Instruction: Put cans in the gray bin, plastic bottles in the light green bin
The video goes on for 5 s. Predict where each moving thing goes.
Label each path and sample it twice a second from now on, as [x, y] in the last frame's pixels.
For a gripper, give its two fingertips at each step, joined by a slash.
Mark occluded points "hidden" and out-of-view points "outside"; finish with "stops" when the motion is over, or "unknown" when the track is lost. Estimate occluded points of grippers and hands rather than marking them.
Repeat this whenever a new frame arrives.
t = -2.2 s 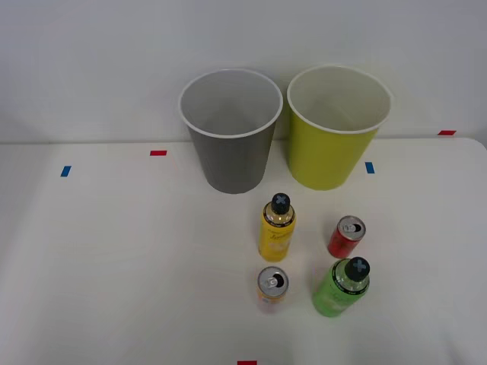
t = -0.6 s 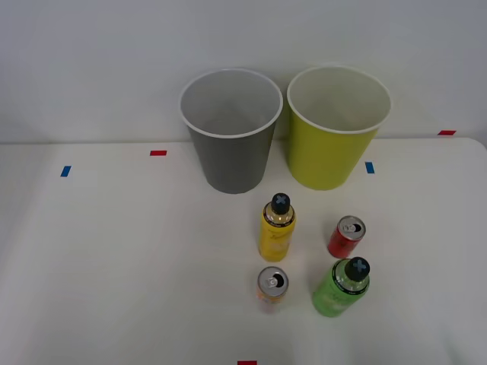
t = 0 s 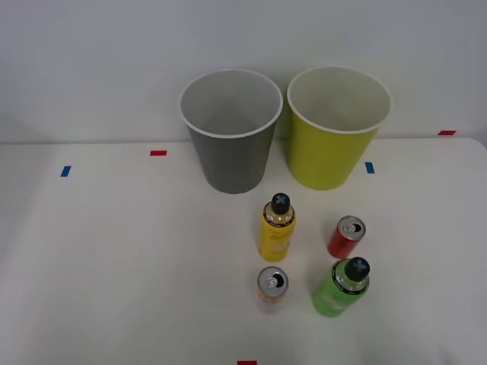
blue-fingered gripper: outside [417, 363]/[474, 358] [392, 356]/[450, 336] [358, 329]/[415, 306] [332, 299]/[386, 279] [320, 291]/[373, 269] [318, 286]/[367, 260] [316, 282]/[367, 257] [316, 282]/[367, 258] [320, 279]/[365, 262] [325, 275]/[361, 268]

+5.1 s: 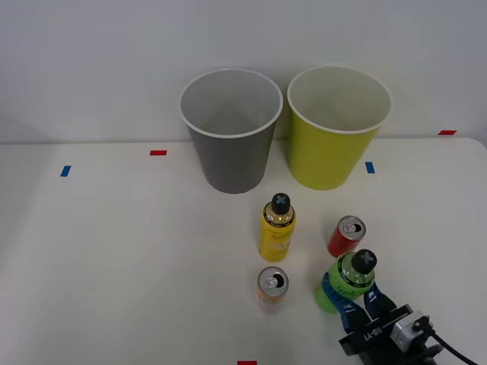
green plastic bottle: [346, 282] [376, 279] [406, 275] [425, 242] [422, 148] [397, 81] [380, 44] [365, 65] [351, 94] [336, 123] [319, 127]
blue-fingered gripper: [326, 275]/[361, 268] [356, 269]/[387, 265] [386, 264]/[413, 262] [406, 227]/[430, 228] [406, 126]/[429, 132] [380, 57]/[403, 63] [366, 20]/[388, 27] [355, 17]/[388, 22] [344, 17]/[389, 23] [333, 18]/[390, 23] [332, 18]/[389, 23]

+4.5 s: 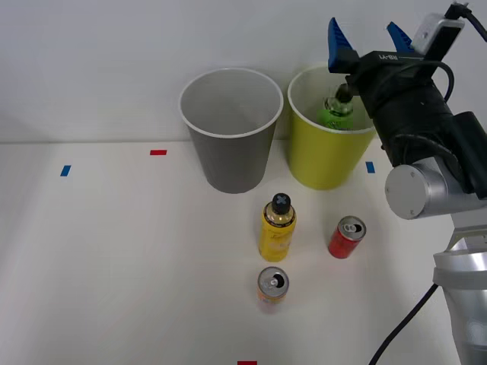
green plastic bottle: [335, 125] [318, 127] [310, 126] [311, 125] [323, 125] [332, 126] [329, 131] [325, 137] stops
blue-fingered gripper: [333, 18]/[390, 23] [332, 18]/[389, 23] [338, 21]/[394, 27] [379, 48]/[431, 60] [406, 147]/[462, 152] [432, 241]/[485, 241] [454, 320]/[485, 319] outside outside outside outside

